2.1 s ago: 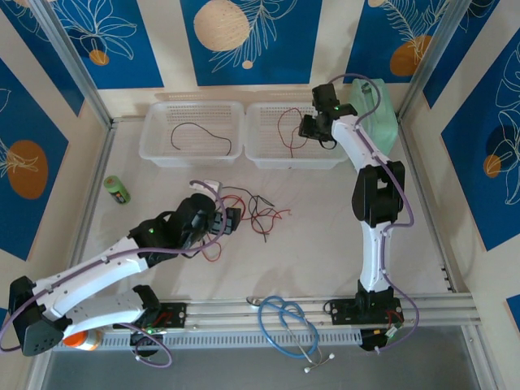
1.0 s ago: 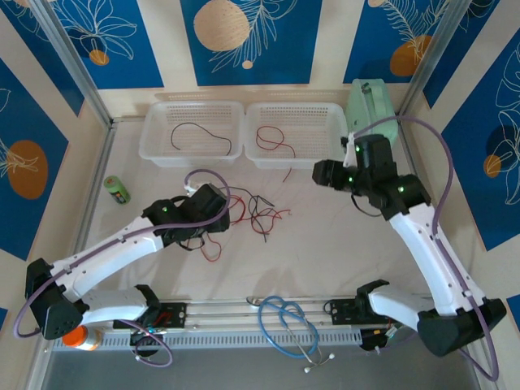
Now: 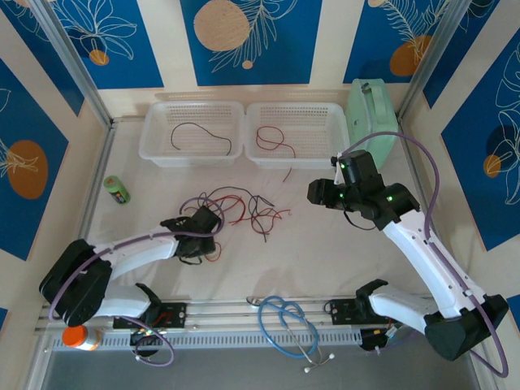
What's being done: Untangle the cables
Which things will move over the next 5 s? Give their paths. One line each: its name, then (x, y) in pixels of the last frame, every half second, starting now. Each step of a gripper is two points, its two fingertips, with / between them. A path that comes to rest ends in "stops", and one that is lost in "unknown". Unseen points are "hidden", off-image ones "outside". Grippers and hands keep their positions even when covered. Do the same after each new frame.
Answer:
red cable: (208, 236) (208, 235) (212, 215) (216, 197) (226, 182) (235, 168) (249, 154) (277, 145) (300, 131) (296, 136) (294, 140)
black cable: (201, 211) (201, 211) (205, 211) (209, 211) (212, 211) (216, 211) stops
black cable: (201, 218) (201, 218) (205, 219) (208, 220) (214, 221) (219, 222) (223, 223) stops
robot's left gripper: (196, 248)/(208, 245) (201, 242)/(201, 242) (208, 189)/(208, 189) (211, 151)/(211, 151) (215, 123)/(215, 123) (215, 98)/(215, 98) (229, 79)/(229, 79) (261, 57)/(261, 57) (296, 58)/(296, 58) (287, 90)/(287, 90) (284, 126)/(298, 131)
robot's right gripper: (313, 192)/(328, 194) (312, 193)/(327, 195) (302, 200)/(316, 202) (284, 199)/(298, 203) (250, 215)/(262, 208) (230, 220)/(239, 209) (258, 203)/(273, 191) (291, 195)/(308, 189) (324, 221)/(341, 218) (320, 230)/(337, 231) (313, 227)/(331, 229)

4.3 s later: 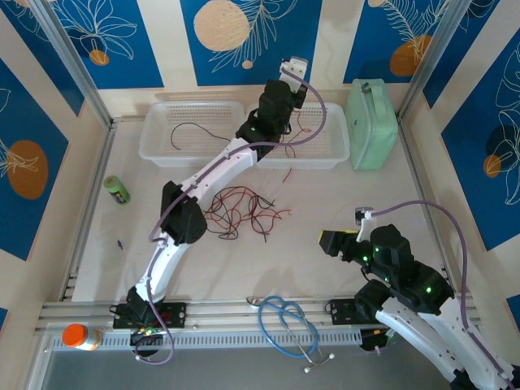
red cable: (297, 134) (295, 138) (293, 142) stops
black cable: (252, 207) (252, 207) (252, 207) (252, 207) (252, 207) (252, 207) (252, 207) (252, 206) (258, 183) (265, 172) (271, 165)
black cable: (219, 211) (219, 211) (219, 211) (219, 211) (219, 211) (219, 211) (219, 211) (219, 211) (227, 213) (234, 211) (240, 209)
red cable: (230, 206) (230, 206) (230, 206) (230, 206) (230, 206) (230, 206) (230, 206) (230, 206) (239, 210) (245, 211) (249, 211)
red cable: (265, 219) (265, 219) (265, 219) (265, 219) (265, 219) (265, 219) (265, 219) (265, 219) (272, 215) stops
black cable: (223, 223) (223, 223) (223, 223) (223, 223) (223, 223) (223, 223) (223, 223) (223, 223) (232, 221) (239, 218) (245, 216)
robot's left gripper: (291, 69)/(291, 69) (288, 113)/(293, 115) (277, 126)/(302, 137) (253, 114)/(284, 126) (218, 170)/(248, 179) (212, 171)/(242, 179) (211, 172)/(242, 180) (210, 173)/(240, 181) (221, 186)/(249, 195) (234, 184)/(259, 194) (252, 186)/(273, 195)
robot's right gripper: (322, 231)/(339, 231) (316, 229)/(334, 231) (303, 223)/(320, 226) (283, 213)/(295, 215) (270, 200)/(281, 201) (269, 196)/(276, 198) (272, 202)/(275, 203) (275, 200)/(275, 200) (299, 145)/(299, 145) (303, 139)/(304, 139) (307, 128)/(308, 128)

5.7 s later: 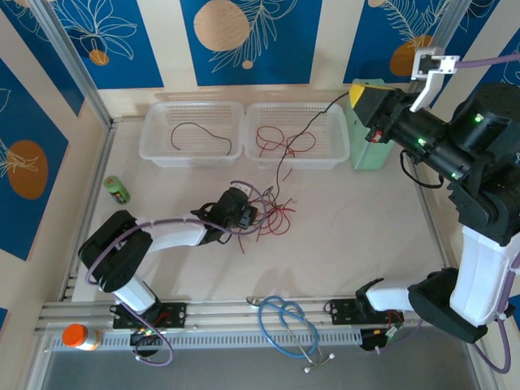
black cable: (294, 147) (317, 147) (370, 155) (379, 163) (347, 165) (327, 161) (315, 152) (309, 149) (299, 125) (245, 119) (203, 117)
black cable: (245, 208) (236, 206) (229, 204) stops
red cable: (252, 212) (243, 212) (235, 212) (232, 211) stops
black cable: (249, 214) (239, 213) (233, 211) stops
robot's left gripper: (238, 204)/(252, 210) (228, 213)/(228, 213) (218, 214)/(218, 214) (217, 206)/(238, 210) (245, 180)/(268, 197) (287, 183)/(299, 203) (317, 169)/(319, 194) (314, 188)/(314, 188) (288, 156)/(288, 156) (222, 104)/(222, 104) (186, 91)/(186, 91)
robot's right gripper: (355, 87)/(355, 87) (405, 78)/(405, 78) (481, 99)/(481, 99) (472, 98)/(473, 98) (420, 108)/(420, 108) (406, 108)/(407, 108) (387, 104)/(387, 104) (349, 102)/(350, 102) (376, 129)/(376, 129) (319, 153)/(335, 153) (298, 184)/(320, 186)

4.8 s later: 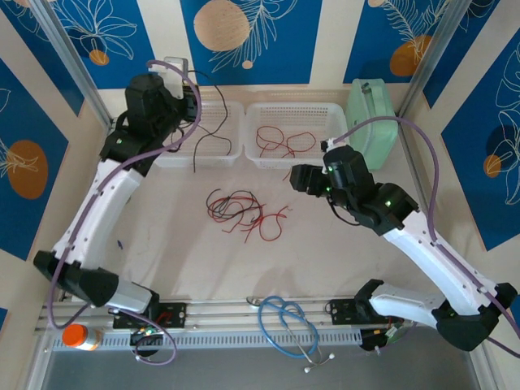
black cable: (207, 119) (197, 115) (206, 130) (201, 136) stops
robot's left gripper: (193, 87)/(194, 87) (175, 89)/(175, 89) (190, 115)/(190, 115) (191, 128)/(206, 127) (192, 114)/(210, 113) (200, 158)/(218, 158) (202, 198)/(220, 198) stops
robot's right gripper: (298, 171)/(321, 172) (304, 201)/(324, 205) (309, 217)/(329, 222) (305, 222)/(324, 227) (296, 228)/(314, 233) (280, 221)/(296, 223) (275, 218)/(287, 215) (279, 214)/(288, 210) (278, 212)/(287, 207) (274, 207)/(286, 209) (239, 216)/(253, 216)

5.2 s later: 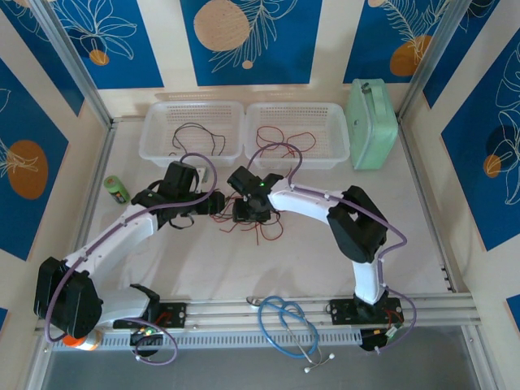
black cable: (230, 203) (230, 203) (236, 191) (242, 179) (248, 168) (260, 162) (250, 141) (226, 119) (200, 97) (193, 131) (193, 138)
black cable: (234, 210) (234, 210) (237, 213) (240, 215) stops
robot's left gripper: (203, 202)/(221, 202) (203, 202)/(221, 202) (209, 201)/(227, 204) (213, 185)/(232, 194) (236, 165)/(255, 179) (261, 175)/(262, 176) (235, 154)/(236, 154) (186, 103)/(187, 103) (168, 91)/(169, 91) (181, 127)/(184, 127) (176, 136)/(193, 132)
robot's right gripper: (241, 218)/(254, 217) (247, 215)/(247, 215) (244, 182)/(244, 182) (258, 134)/(258, 134) (266, 117)/(267, 117) (295, 111)/(295, 111) (302, 126)/(303, 126) (275, 141)/(297, 145) (280, 190)/(302, 194) (293, 213)/(315, 218) (293, 217)/(315, 224)

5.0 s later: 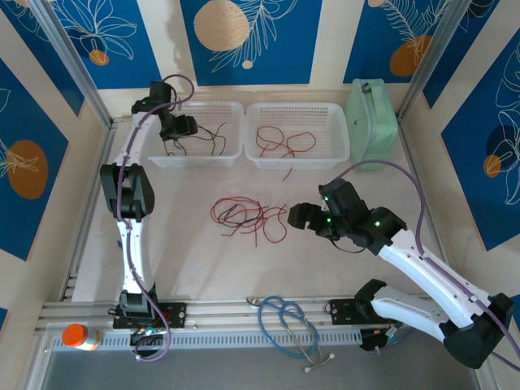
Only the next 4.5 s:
red cable: (234, 213) (234, 213) (234, 213) (234, 213) (234, 213) (234, 213) (234, 212) (235, 207) (241, 185) (247, 163)
black cable: (240, 216) (240, 216) (240, 216) (240, 216) (240, 216) (240, 216) (240, 216) (240, 214) (244, 205) (248, 196)
robot's left gripper: (177, 136)/(193, 132) (177, 140)/(198, 140) (202, 213)/(222, 213) (220, 230)/(235, 231) (220, 234)/(232, 235) (223, 234)/(231, 235) (224, 235)/(228, 236) (230, 224)/(230, 224) (236, 173)/(236, 173) (235, 136)/(235, 136)
robot's right gripper: (293, 217)/(315, 224) (297, 221)/(317, 228) (297, 221)/(318, 227) (298, 220)/(319, 226) (299, 221)/(320, 227) (300, 221)/(321, 227) (300, 222)/(321, 228) (300, 223)/(321, 229) (297, 222)/(317, 228) (285, 208)/(304, 209)

